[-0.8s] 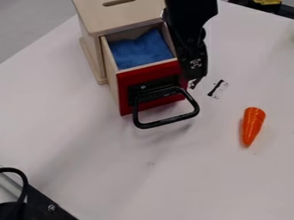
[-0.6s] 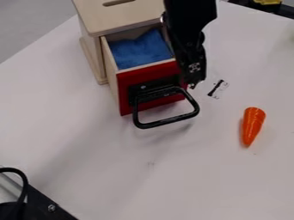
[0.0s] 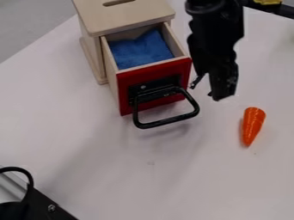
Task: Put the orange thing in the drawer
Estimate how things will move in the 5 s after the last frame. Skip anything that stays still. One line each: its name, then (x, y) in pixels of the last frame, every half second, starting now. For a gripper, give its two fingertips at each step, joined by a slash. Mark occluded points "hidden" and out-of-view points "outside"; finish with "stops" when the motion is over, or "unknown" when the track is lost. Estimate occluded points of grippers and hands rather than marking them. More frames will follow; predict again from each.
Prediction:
orange toy carrot: (253, 125) (253, 125) (255, 126) (257, 127) (259, 116) (261, 103) (248, 89) (211, 75) (174, 61) (145, 50) (146, 53)
black robot gripper: (200, 77)/(220, 99) (218, 104)/(242, 130) (229, 113)/(257, 137) (239, 123)/(271, 143) (245, 115)/(274, 133) (249, 102)/(274, 118) (237, 89)/(259, 103) (201, 76)/(222, 88) (165, 63)/(185, 73) (136, 50)/(156, 60) (137, 43)/(161, 53)

